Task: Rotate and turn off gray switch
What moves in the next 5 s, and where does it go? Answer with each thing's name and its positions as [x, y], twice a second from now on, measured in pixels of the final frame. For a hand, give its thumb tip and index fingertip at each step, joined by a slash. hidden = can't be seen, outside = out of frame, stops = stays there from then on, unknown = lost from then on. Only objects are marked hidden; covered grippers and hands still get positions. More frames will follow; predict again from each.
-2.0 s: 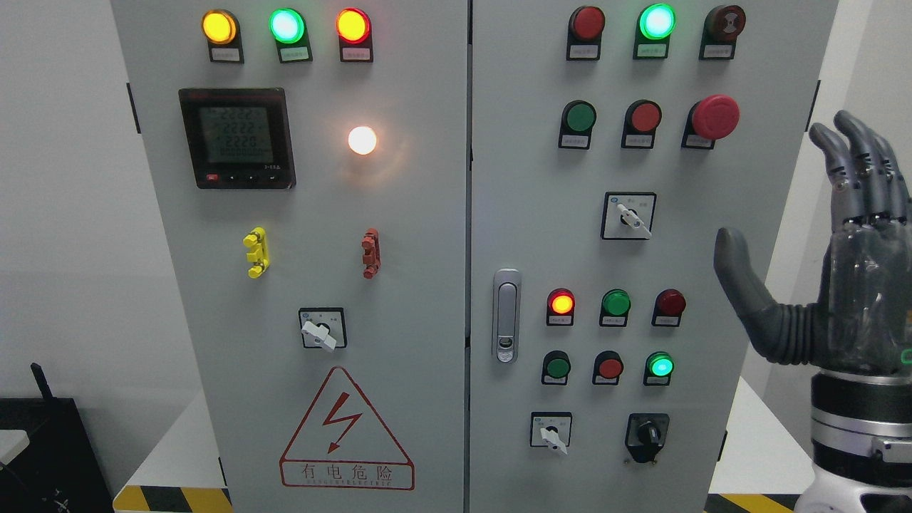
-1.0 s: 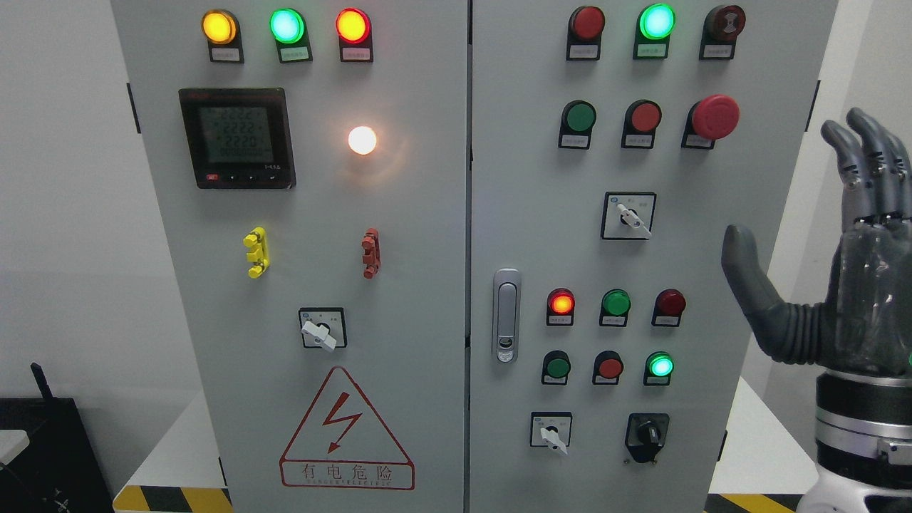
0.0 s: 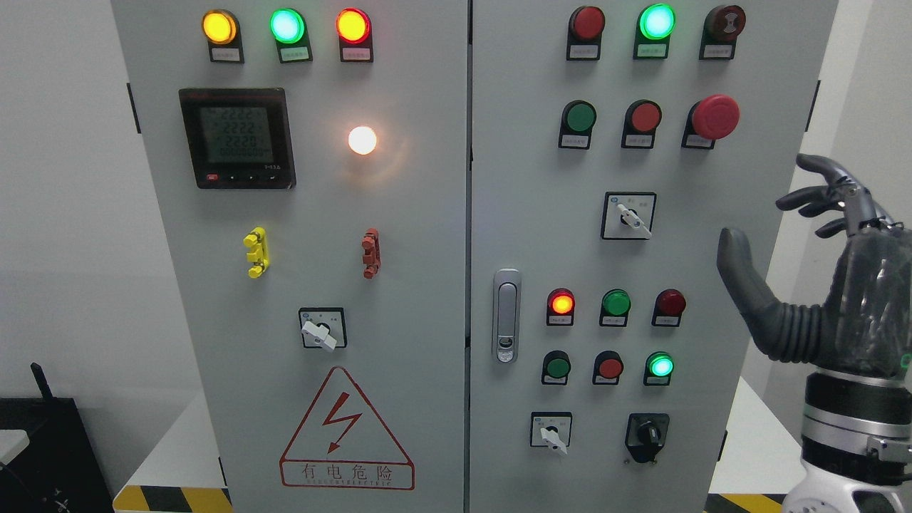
gray five-fingered robot hand: [731, 232]/[779, 204] [694, 242]/[747, 197] [665, 247]/[716, 207] [648, 251]/[690, 222] [636, 250]/[675, 231] [626, 245]/[667, 227] [624, 237]/[664, 224] [623, 231]/[661, 224] stops

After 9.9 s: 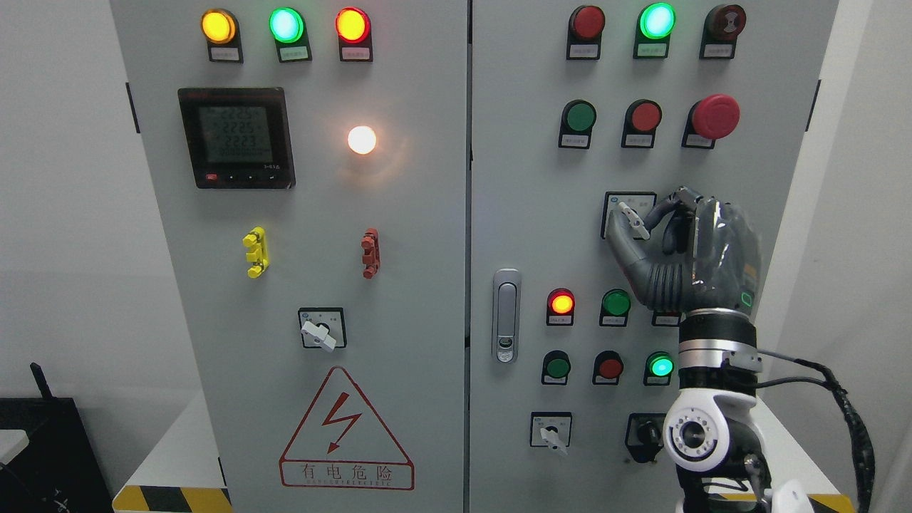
gray five-fingered robot hand: [616, 212]/[646, 224] [617, 211]/[644, 225] [617, 211]/[643, 227] [618, 209]/[640, 231] [615, 207]/[637, 232] [613, 208]/[638, 232] [612, 210]/[640, 231] [611, 212]/[641, 231] [617, 221]/[646, 238] [630, 228]/[659, 241] [644, 235]/[674, 244]

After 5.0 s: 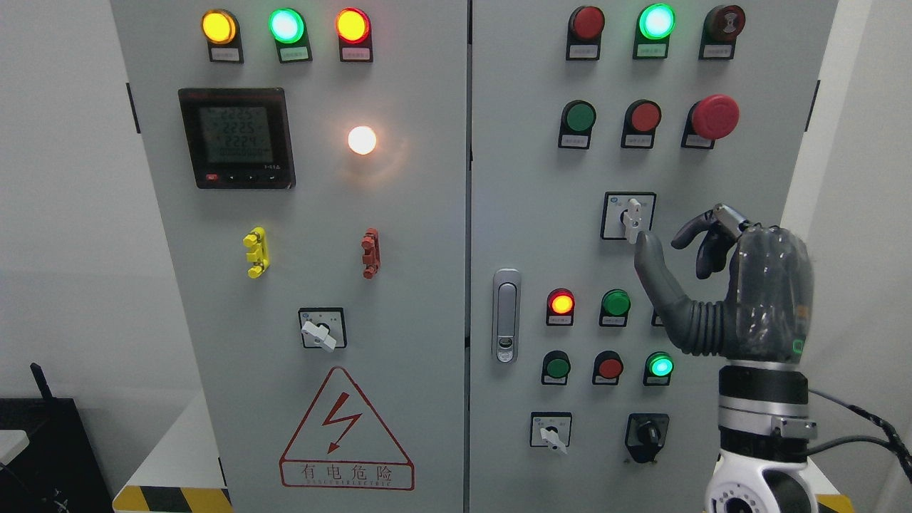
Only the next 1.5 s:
gray five-fingered robot hand: [644, 235]/[674, 244] [633, 294]/[657, 258] [636, 325]/[665, 244] [640, 339]/[680, 234]

